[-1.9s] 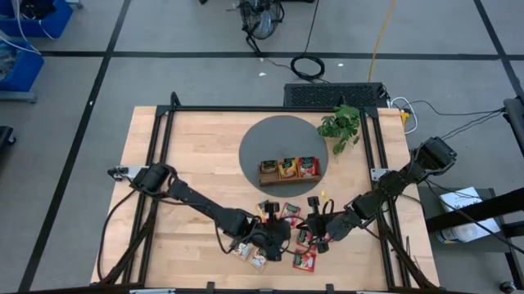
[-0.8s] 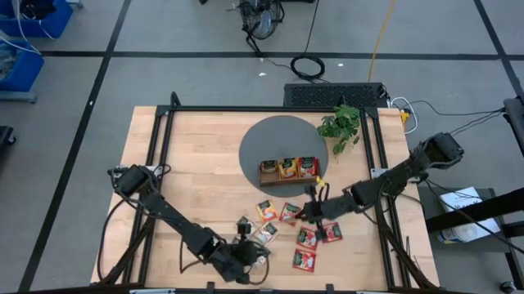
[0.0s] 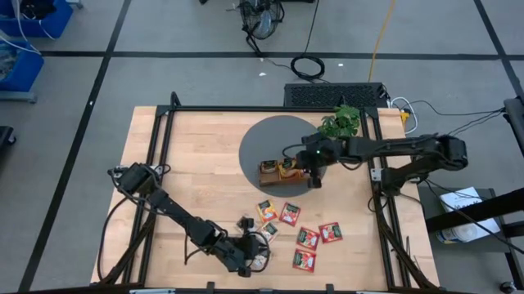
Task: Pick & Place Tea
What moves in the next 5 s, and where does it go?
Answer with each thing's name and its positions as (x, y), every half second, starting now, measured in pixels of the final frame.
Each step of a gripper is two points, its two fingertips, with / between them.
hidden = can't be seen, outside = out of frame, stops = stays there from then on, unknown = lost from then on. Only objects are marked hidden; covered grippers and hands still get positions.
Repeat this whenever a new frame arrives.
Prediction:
white tea packet: (260, 258) (260, 258) (260, 258) (260, 258) (260, 258) (260, 258) (264, 255) (272, 250) stops
robot's left gripper: (267, 247)/(267, 249) (266, 247)/(266, 248) (266, 246)/(266, 249) (266, 246)/(266, 249) (266, 242)/(266, 245) (257, 264)/(257, 267) (256, 262)/(256, 264) (260, 253)/(260, 256) (263, 248)/(263, 250) (265, 249)/(265, 252) (273, 260)/(273, 263)
robot's right gripper: (293, 167)/(293, 167) (291, 163)/(291, 163) (291, 162)/(291, 162) (293, 160)/(293, 154) (293, 206)/(291, 199) (297, 233)/(294, 226) (289, 248)/(286, 242) (286, 245)/(285, 240) (292, 245)/(291, 240) (293, 241)/(292, 235) (293, 256)/(291, 249)

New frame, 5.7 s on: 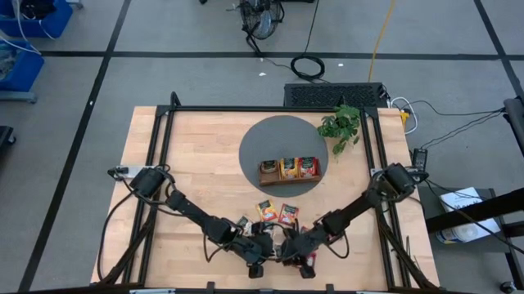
white tea packet: (274, 251) hidden (264, 247) (268, 244) (271, 243) (274, 238) (275, 227) (270, 199) (265, 171) (265, 168) (265, 167)
robot's left gripper: (274, 253)/(274, 256) (271, 256)/(271, 258) (261, 258)/(260, 260) (260, 249)/(260, 252) (264, 248)/(264, 250) (267, 246)/(267, 249) (265, 259)/(264, 261) (262, 259)/(262, 262) stops
robot's right gripper: (282, 261)/(282, 260) (276, 242)/(276, 242) (277, 242)/(277, 241) (275, 242)/(274, 233) (275, 238)/(275, 230) (276, 234)/(276, 233) (280, 222)/(280, 222) (274, 174)/(274, 174) (274, 168)/(274, 168) (277, 165)/(277, 165) (279, 168)/(279, 168)

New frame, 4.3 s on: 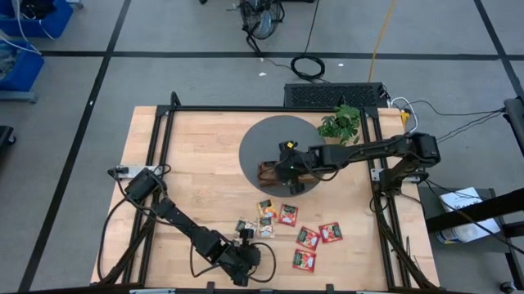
robot's right gripper: (278, 168)/(278, 168) (278, 166)/(278, 166) (278, 168)/(278, 168) (273, 166)/(273, 166) (271, 168)/(270, 165) (268, 160)/(268, 154) (266, 186)/(266, 186) (263, 186)/(263, 186) (260, 176)/(260, 176) (259, 172)/(259, 172) (264, 161)/(264, 161)

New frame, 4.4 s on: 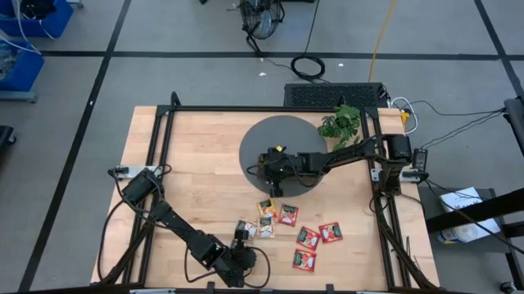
white tea packet: (266, 227) (266, 227) (266, 227) (266, 227) (266, 227) (266, 227) (266, 227) (266, 229) (264, 238) (264, 252) hidden
robot's left gripper: (255, 256)/(254, 259) (255, 256)/(255, 259) (255, 256)/(255, 259) (242, 224)/(243, 226) (248, 188)/(249, 189) (253, 177)/(254, 178) (259, 203)/(261, 205) (267, 223)/(268, 225) (264, 233)/(264, 235) (269, 252)/(269, 254) (286, 252)/(286, 254)
robot's right gripper: (258, 174)/(258, 174) (262, 164)/(262, 164) (264, 162)/(264, 162) (280, 195)/(280, 195) (308, 193)/(308, 193) (314, 181)/(314, 181) (310, 180)/(310, 180) (312, 212)/(312, 212) (314, 216)/(314, 216) (315, 219)/(315, 219) (322, 248)/(322, 248)

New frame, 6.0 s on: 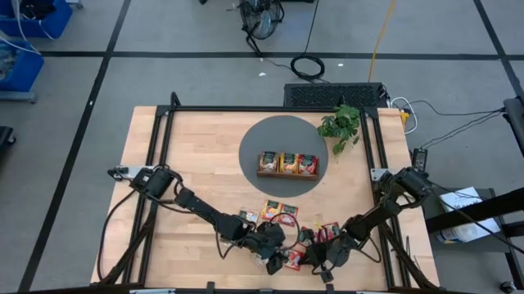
red tea packet: (292, 259) (291, 255) (290, 251) (289, 245) (290, 246) (292, 245) (294, 242) (293, 240) (303, 229) stops
robot's left gripper: (283, 246)/(287, 259) (280, 244)/(285, 255) (286, 247)/(288, 256) (289, 244)/(289, 245) (289, 240)/(289, 240) (289, 243)/(289, 244) (291, 239)/(291, 240) (291, 237)/(291, 241) (291, 218)/(294, 231) (300, 222)/(303, 238) (301, 222)/(302, 229)
robot's right gripper: (303, 257)/(303, 257) (303, 250)/(303, 250) (301, 247)/(301, 247) (302, 242)/(302, 242) (304, 244)/(303, 234) (298, 243)/(294, 229) (296, 243)/(294, 235) (295, 239)/(295, 239) (311, 226)/(311, 226) stops

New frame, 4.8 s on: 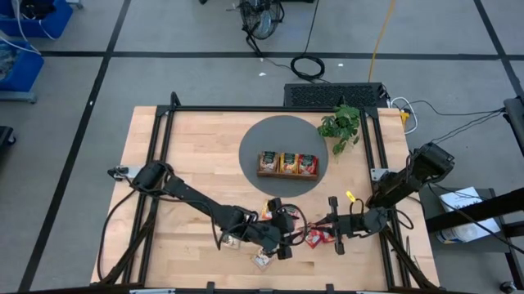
red tea packet: (303, 231) (302, 229) (301, 231) (301, 231) (301, 231) (299, 231) (301, 227) (306, 221) (312, 204) (310, 172) (308, 166)
robot's left gripper: (300, 219)/(303, 233) (300, 224)/(300, 225) (289, 225)/(289, 225) (288, 227)/(288, 227) (288, 227)/(288, 227) (286, 227)/(286, 227) (286, 226)/(286, 226) (285, 227)/(286, 232) (270, 250)/(271, 258) (274, 257)/(274, 259) (272, 255)/(272, 256)
robot's right gripper: (310, 227)/(310, 227) (309, 226)/(309, 225) (307, 229)/(306, 220) (295, 235)/(293, 225) (291, 235)/(290, 228) (291, 235)/(290, 230) (292, 231)/(291, 228) (292, 224)/(292, 224) (302, 190)/(302, 190) (310, 167)/(310, 167) (309, 163)/(309, 163)

